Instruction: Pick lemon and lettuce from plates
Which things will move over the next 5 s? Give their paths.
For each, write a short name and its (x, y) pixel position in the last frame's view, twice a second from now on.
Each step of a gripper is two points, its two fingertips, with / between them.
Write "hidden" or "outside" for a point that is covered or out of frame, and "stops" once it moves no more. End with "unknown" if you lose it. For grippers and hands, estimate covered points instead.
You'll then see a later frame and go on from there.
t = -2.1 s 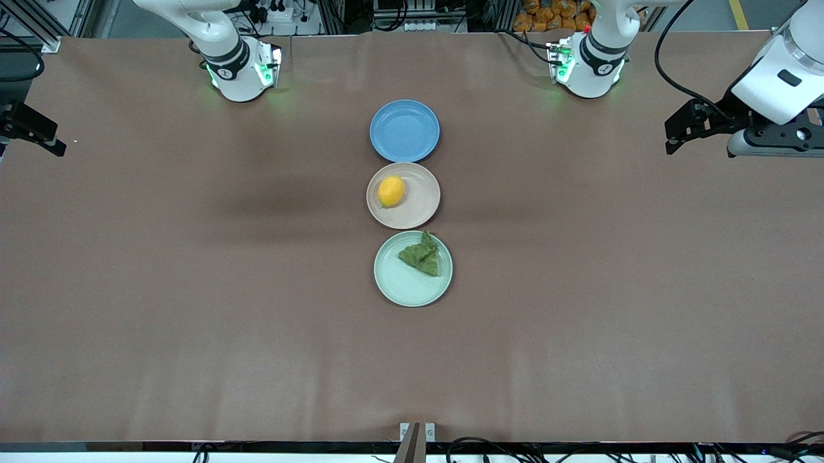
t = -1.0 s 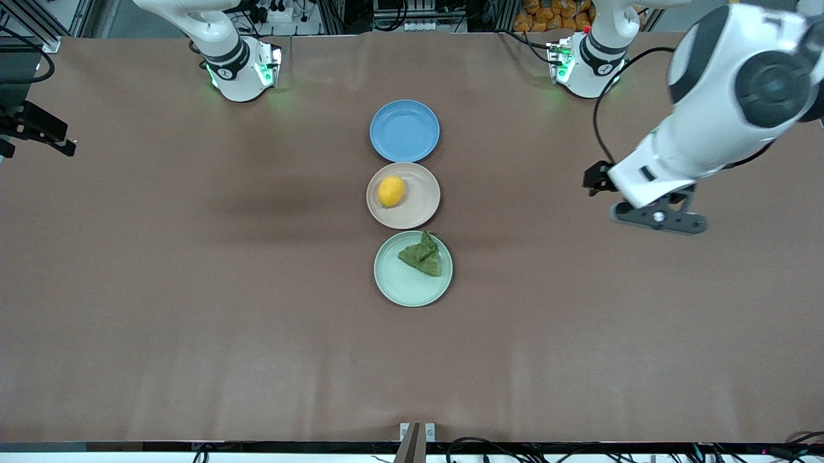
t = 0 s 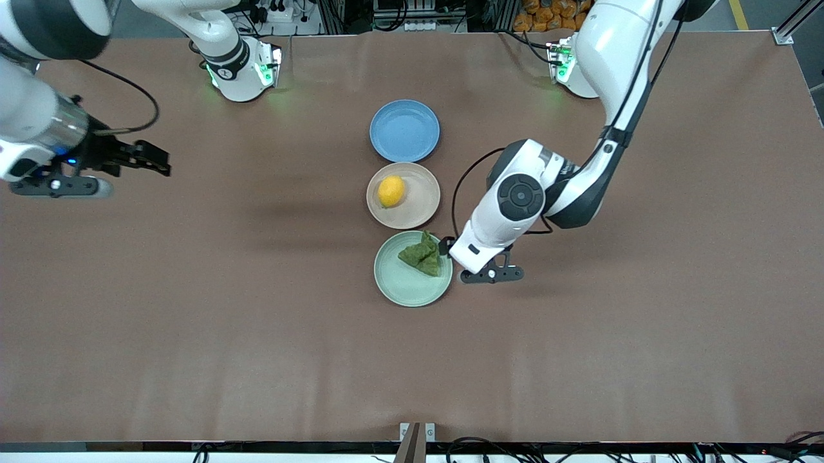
yellow lemon: (391, 192) (391, 192) (391, 192) (391, 192) (391, 192) (391, 192) (391, 192) (391, 192) (391, 192) (381, 196) (370, 201)
green lettuce leaf: (421, 255) (421, 255) (421, 255) (421, 255) (415, 257) (413, 258) (431, 259) (474, 260) (516, 261) (537, 252) (559, 243)
robot's left gripper: (448, 255)/(485, 253) (417, 266)/(451, 260) (406, 266)/(438, 260) (401, 266)/(432, 260) (412, 270)/(423, 269) (415, 274)/(416, 274) (425, 273)/(426, 273) (465, 277)/(465, 277) (526, 273)/(526, 273) (554, 265)/(555, 265) (570, 256)/(571, 256)
robot's right gripper: (121, 172)/(167, 171) (189, 181)/(229, 186) (266, 189)/(299, 204) (320, 187)/(351, 202) (355, 184)/(381, 200) (369, 181)/(395, 196) (370, 187)/(395, 202) (376, 187)/(399, 203) (382, 185)/(402, 198) (384, 186)/(402, 198) (371, 193)/(390, 207)

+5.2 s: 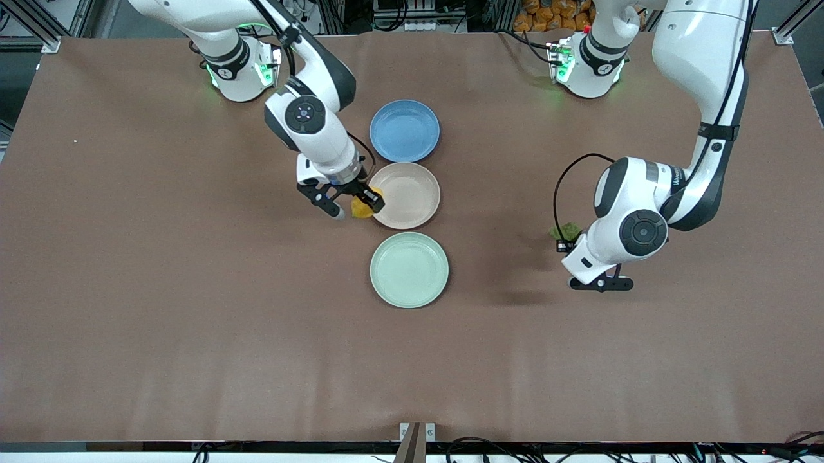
yellow lemon: (366, 203) (320, 200) (275, 197) (232, 208) (193, 215) (188, 228) (200, 237) (212, 245) stops
robot's left gripper: (574, 250)/(574, 250) (579, 239)/(580, 239) (583, 243)/(592, 243) (576, 256)/(612, 258) (606, 255)/(649, 255) (623, 223)/(669, 223) (641, 193)/(687, 191) (656, 182)/(705, 180) (675, 175)/(731, 175) (663, 170)/(719, 171) (659, 169)/(714, 171)
robot's right gripper: (356, 196)/(375, 210) (320, 192)/(342, 205) (265, 191)/(290, 199) (219, 203)/(246, 206) (178, 210)/(207, 210) (172, 223)/(200, 221) (193, 238)/(218, 236) (198, 245)/(223, 242) (196, 244)/(220, 242) (176, 240)/(210, 237) (138, 228)/(177, 227)

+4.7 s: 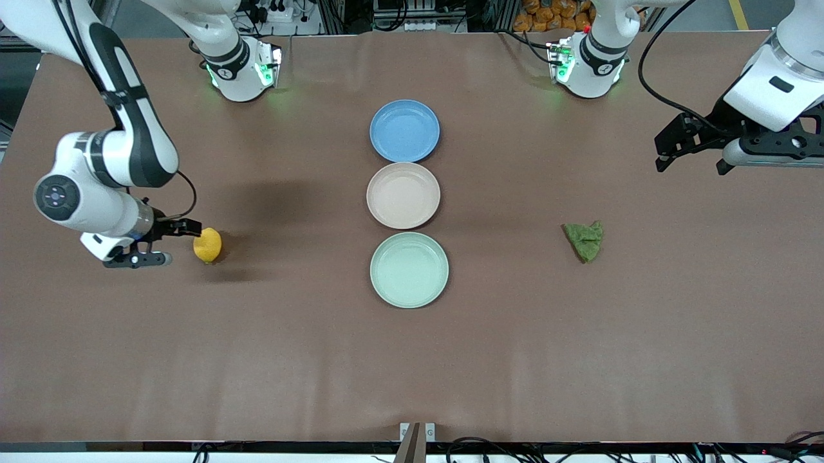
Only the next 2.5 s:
robot's right gripper: (161, 236)/(197, 233) (125, 224)/(166, 222) (87, 208)/(134, 207) (57, 194)/(110, 193) (32, 184)/(89, 183) (25, 184)/(83, 183)

